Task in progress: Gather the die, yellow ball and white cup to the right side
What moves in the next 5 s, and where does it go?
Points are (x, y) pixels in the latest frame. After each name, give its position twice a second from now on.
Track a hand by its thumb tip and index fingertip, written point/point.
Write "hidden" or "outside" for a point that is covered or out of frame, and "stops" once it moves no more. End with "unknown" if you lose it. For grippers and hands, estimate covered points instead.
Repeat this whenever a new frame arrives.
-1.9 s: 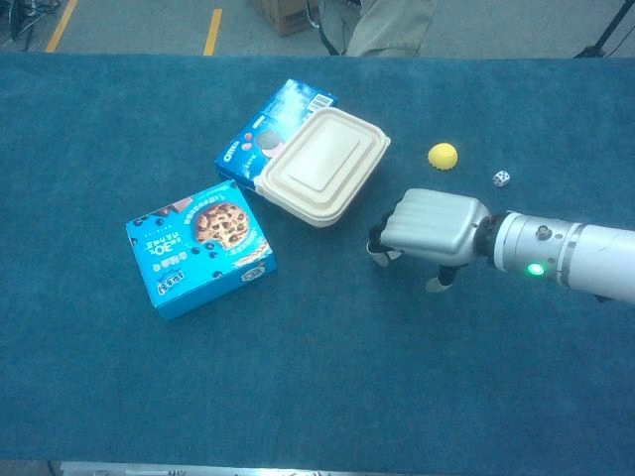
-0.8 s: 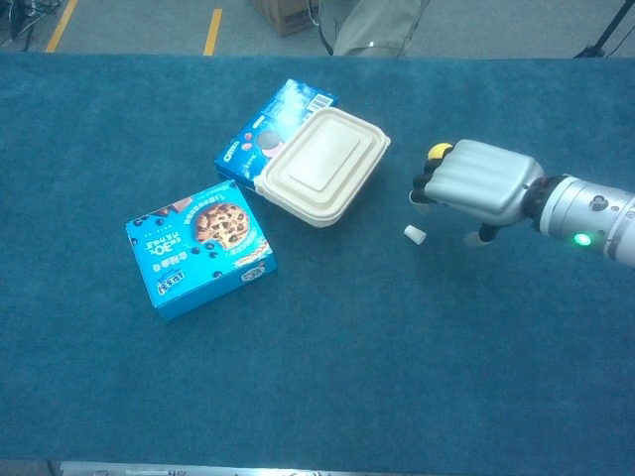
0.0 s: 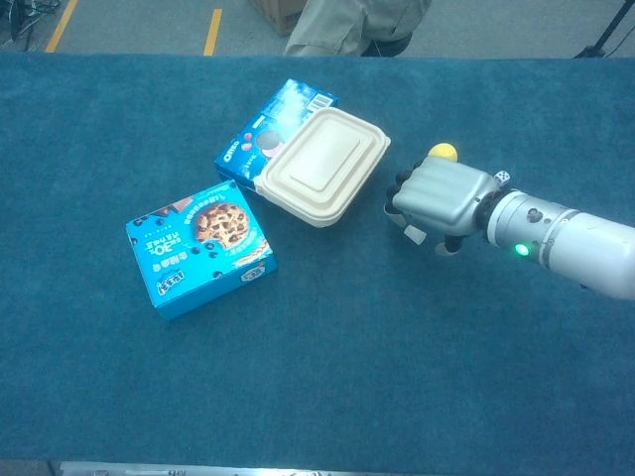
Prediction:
small white cup: (415, 235) (415, 235) (415, 235) (415, 235) (417, 236) (418, 238) (429, 227) (476, 178) (506, 167) (476, 171) (463, 173)
right robot hand: (439, 250)/(402, 224) (429, 242)/(402, 222) (436, 246)/(404, 225) (429, 242)/(404, 225) (428, 242)/(408, 227) (429, 245)/(409, 230) (440, 233)/(419, 218) (487, 185)/(465, 169) (516, 174)/(495, 157) (512, 171)/(482, 142) (523, 156)/(487, 116)

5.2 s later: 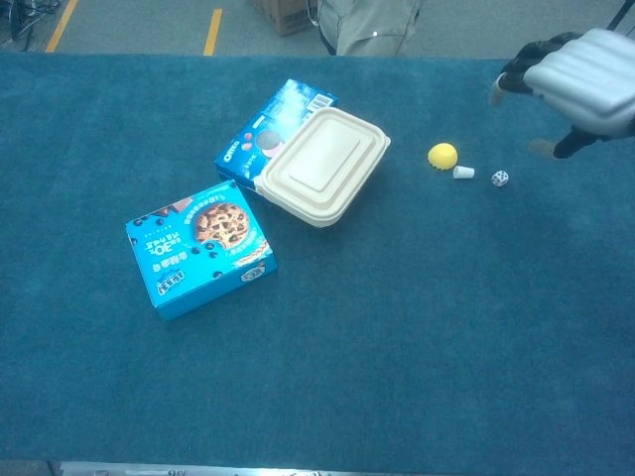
beige lidded food container: (322, 167) (322, 167) (322, 167) (322, 167) (322, 167) (322, 167) (322, 167) (320, 169) (306, 206) (299, 238) (299, 245)
right robot hand: (532, 147)/(494, 102) (560, 154)/(515, 87) (579, 161)/(532, 87) (574, 174)/(525, 105) (519, 205)/(463, 155) (473, 188)/(428, 144) (439, 167)/(402, 124) (421, 174)/(387, 131) (381, 199)/(344, 152) (357, 209)/(319, 161) (392, 181)/(356, 132)
left robot hand: outside (0, 220)/(20, 118) (41, 213)/(92, 120) (85, 213)/(140, 128) (45, 207)/(95, 117) (2, 205)/(38, 107) (0, 203)/(10, 105) outside outside outside outside

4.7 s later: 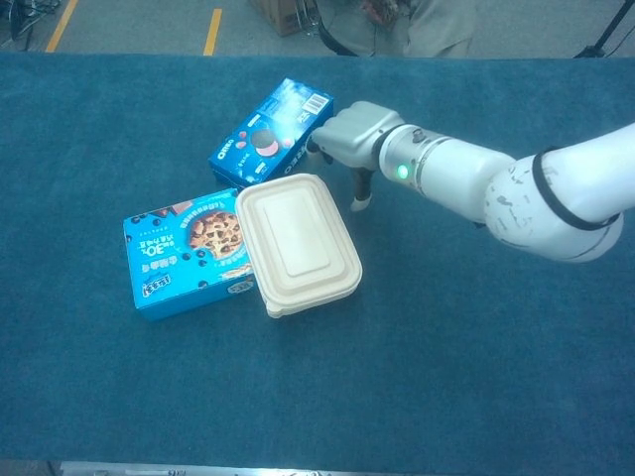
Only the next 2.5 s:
right robot hand: (354, 208)/(316, 161) (417, 164)/(382, 113) (546, 124)/(513, 55) outside outside outside

